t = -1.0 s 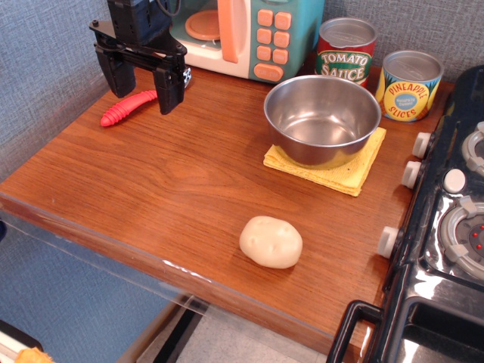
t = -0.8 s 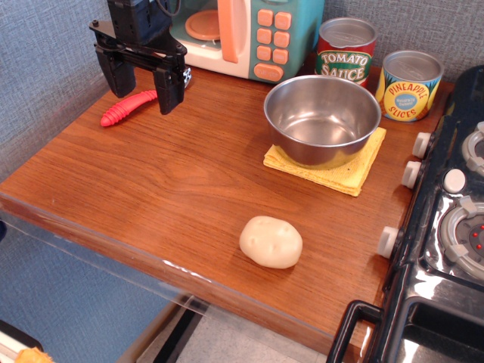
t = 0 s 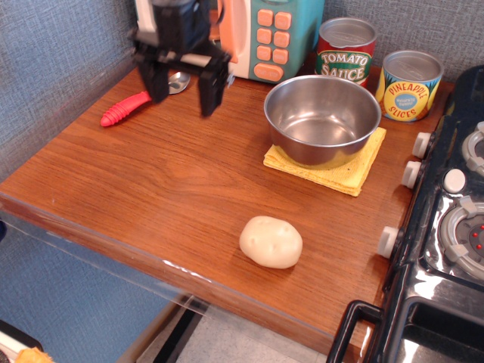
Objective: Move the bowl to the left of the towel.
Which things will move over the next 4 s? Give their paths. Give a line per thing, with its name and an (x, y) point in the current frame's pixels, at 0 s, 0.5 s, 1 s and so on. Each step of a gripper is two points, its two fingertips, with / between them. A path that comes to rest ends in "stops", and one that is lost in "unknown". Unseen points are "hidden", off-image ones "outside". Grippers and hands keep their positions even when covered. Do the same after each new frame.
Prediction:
steel bowl: (322, 121) (322, 121) (322, 121) (326, 116) (332, 109) (265, 58) (209, 84) (203, 87) (203, 88)
black robot gripper: (159, 102)/(206, 116) (216, 96)/(266, 106) (245, 122)/(293, 134) (257, 120)/(285, 126) (268, 114)/(280, 114) (207, 68)/(217, 68) (157, 92)/(167, 91) (151, 93)/(168, 91) (143, 79)/(185, 80)

